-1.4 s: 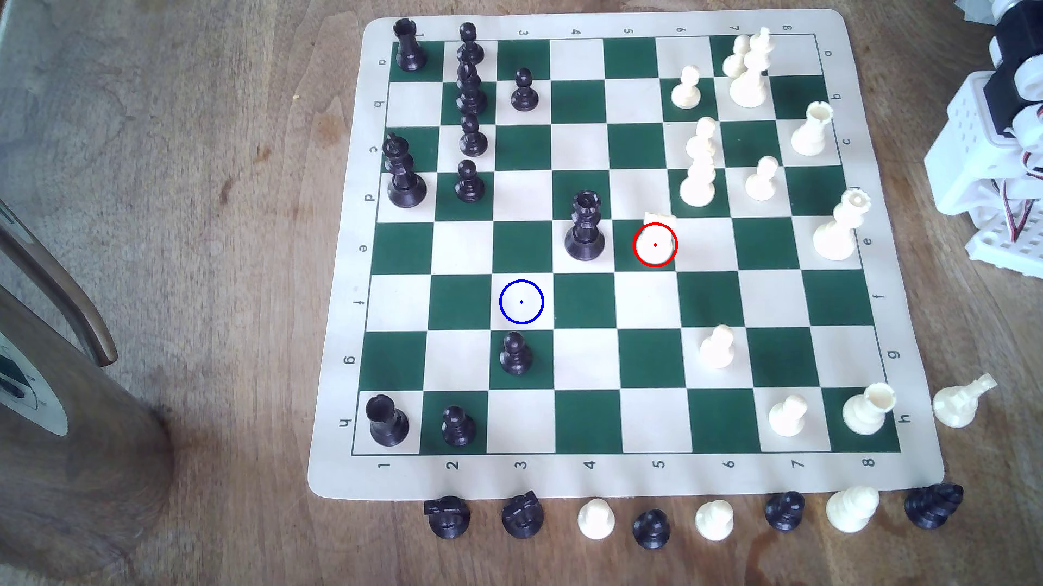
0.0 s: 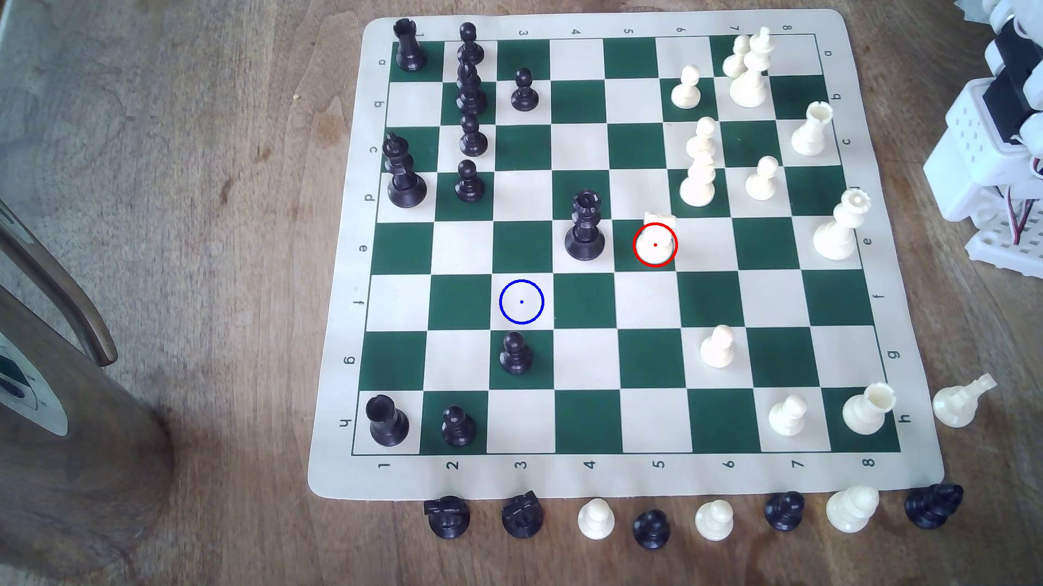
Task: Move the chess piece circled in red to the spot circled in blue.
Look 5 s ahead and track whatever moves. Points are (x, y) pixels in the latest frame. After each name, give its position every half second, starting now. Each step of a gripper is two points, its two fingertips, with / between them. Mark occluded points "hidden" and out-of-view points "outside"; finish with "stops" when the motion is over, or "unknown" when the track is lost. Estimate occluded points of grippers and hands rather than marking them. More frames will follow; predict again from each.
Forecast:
white knight chess piece: (657, 239) (657, 239) (657, 239) (657, 239) (657, 239) (656, 239) (652, 235) (625, 222) (573, 243) (525, 293) (520, 293)
gripper: outside (657, 64)/(657, 61) (655, 166)/(656, 149) (673, 222)/(673, 196) (658, 223)/(659, 198) (643, 237)/(644, 218) (641, 239)/(642, 233) (654, 240)/(654, 235) (560, 254)/(560, 250) (524, 312)/(523, 307) (514, 314)/(513, 309)

